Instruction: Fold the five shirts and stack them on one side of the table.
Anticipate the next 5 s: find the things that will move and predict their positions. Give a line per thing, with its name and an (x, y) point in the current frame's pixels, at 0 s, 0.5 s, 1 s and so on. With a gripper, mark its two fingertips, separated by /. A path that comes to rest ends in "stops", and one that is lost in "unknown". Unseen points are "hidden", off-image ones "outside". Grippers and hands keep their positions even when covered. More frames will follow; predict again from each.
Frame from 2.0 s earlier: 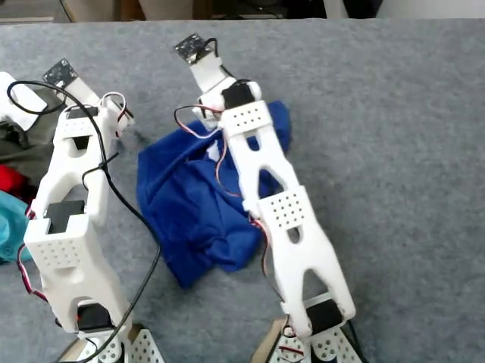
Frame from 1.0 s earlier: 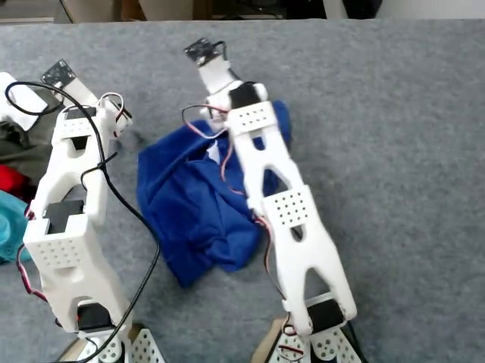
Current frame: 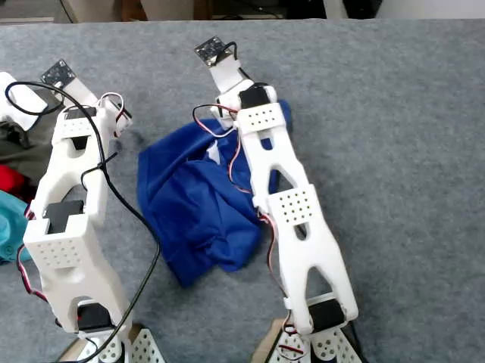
blue printed T-shirt: (209, 189) (209, 189) (209, 189) (209, 189) (209, 189) (209, 189) (209, 188) (213, 184) (230, 170) (232, 183) (232, 183)
left gripper: (115, 141)/(131, 124) (115, 141)/(131, 124) (115, 141)/(131, 124) (115, 141)/(131, 124) (115, 141)/(131, 124) (115, 141)/(131, 124) (115, 141)/(131, 124) (115, 141)/(131, 124) (114, 139)/(138, 113) (141, 140)/(176, 119) (151, 150)/(175, 131)
right gripper: (245, 127)/(260, 115) (243, 127)/(257, 116) (242, 127)/(254, 117) (242, 127)/(252, 119) (243, 126)/(250, 121) (243, 123)/(250, 118) (242, 116)/(249, 112) (264, 85)/(273, 80) (345, 51)/(355, 49) (361, 119)/(369, 119) (357, 124)/(364, 123)

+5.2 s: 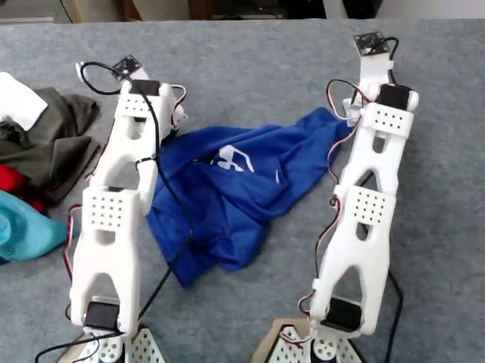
blue printed T-shirt: (232, 183) (232, 183) (230, 180) (218, 166) (215, 162) (214, 162) (213, 162) (213, 163) (213, 164) (227, 149) (259, 147)
left gripper: (155, 154)/(174, 136) (161, 154)/(173, 144) (163, 141)/(169, 138) (153, 96)/(159, 91) (148, 111)/(156, 106) (139, 115)/(153, 104) (130, 119)/(151, 102) (134, 118)/(147, 107) (137, 116)/(144, 112) (117, 74)/(137, 57) (118, 82)/(142, 62)
right gripper: (355, 126)/(362, 125) (355, 126)/(362, 125) (354, 125)/(362, 125) (351, 125)/(359, 124) (349, 126)/(356, 124) (349, 126)/(356, 124) (349, 126)/(356, 124) (348, 126)/(356, 124) (348, 126)/(355, 124) (358, 59)/(367, 57) (375, 31)/(385, 29)

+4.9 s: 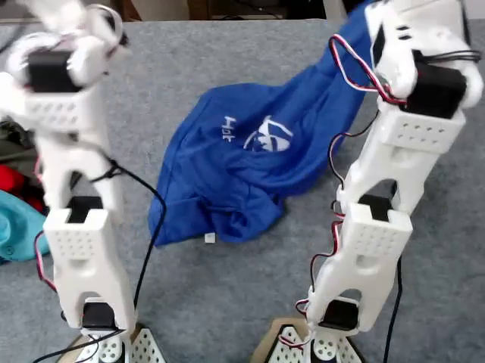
blue printed T-shirt: (261, 144) (254, 160) (255, 162) (256, 175) (248, 186) (242, 185) stops
left gripper: (100, 67)/(127, 42) (191, 146)/(202, 144) (199, 184)/(205, 182) (218, 234)/(225, 234) (196, 221)/(204, 219) (175, 152)/(190, 142) (174, 136)/(199, 117) (179, 140)/(204, 123) (191, 146)/(214, 134) (201, 143)/(214, 136) (194, 129)/(201, 125)
right gripper: (377, 11)/(388, 9) (366, 111)/(374, 110) (360, 124)/(368, 123) stops

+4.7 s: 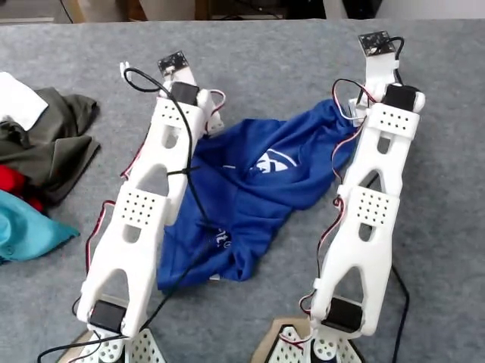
blue printed T-shirt: (243, 187) (241, 185) (239, 181) (238, 182) (238, 183) (238, 183) (237, 182) (231, 165) (231, 85) (201, 170) (250, 166)
left gripper: (203, 139)/(211, 135) (187, 123)/(194, 119) (183, 107)/(190, 103) (178, 115)/(191, 106) (173, 124)/(193, 110) (174, 124)/(187, 116) (170, 117)/(177, 113) (145, 88)/(152, 83) (67, 14)/(79, 12) (0, 144)/(6, 144) (64, 141)/(81, 136)
right gripper: (361, 123)/(368, 122) (361, 123)/(368, 122) (361, 123)/(368, 122) (361, 123)/(368, 122) (361, 123)/(368, 122) (361, 123)/(368, 122) (358, 120)/(366, 119) (361, 73)/(370, 71) (405, 2)/(418, 0) (399, 2)/(411, 0) (410, 37)/(421, 36)

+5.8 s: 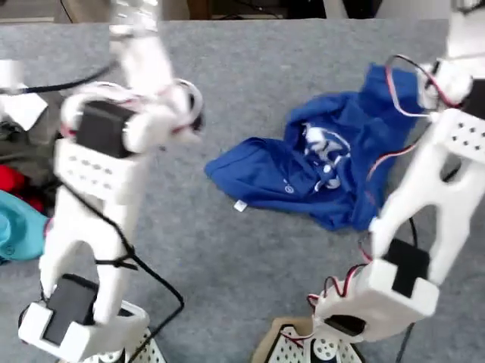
blue printed T-shirt: (330, 159) (344, 168) (348, 176) (350, 181) (350, 181) (350, 181) (350, 182) (351, 188) stops
left gripper: (165, 138)/(201, 123) (246, 172)/(283, 158) (272, 171)/(297, 163) (294, 153)/(312, 145) (309, 151)/(318, 146) (316, 163)/(324, 160) (324, 210)/(332, 209) (334, 229)/(345, 227) (321, 184)/(345, 174) (307, 147)/(341, 129) (303, 161)/(320, 154)
right gripper: (428, 95)/(437, 95) (466, 150)/(473, 153) (476, 181)/(482, 186) outside outside outside outside outside outside outside outside

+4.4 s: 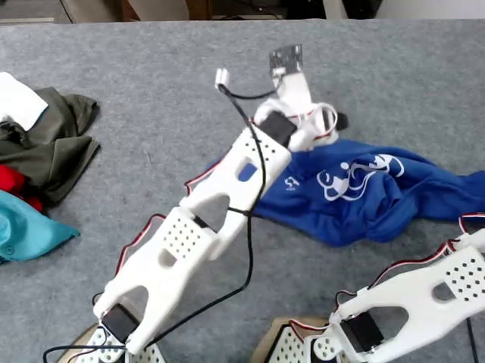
blue printed T-shirt: (350, 189) (350, 189) (350, 189) (349, 181) (337, 132) (288, 117) (285, 162) (281, 207) (283, 203) (274, 179) (261, 163)
left gripper: (308, 144)/(346, 123) (302, 161)/(321, 153) (308, 163)/(317, 160) (325, 119)/(334, 114) (258, 18)/(268, 15) (62, 11)/(77, 8) (42, 77)/(56, 74) (22, 144)/(36, 141) (50, 153)/(63, 151) (97, 113)/(107, 112) (105, 67)/(116, 69)
right gripper: outside outside outside outside outside outside outside outside outside (440, 12)/(452, 11) (399, 11)/(409, 9)

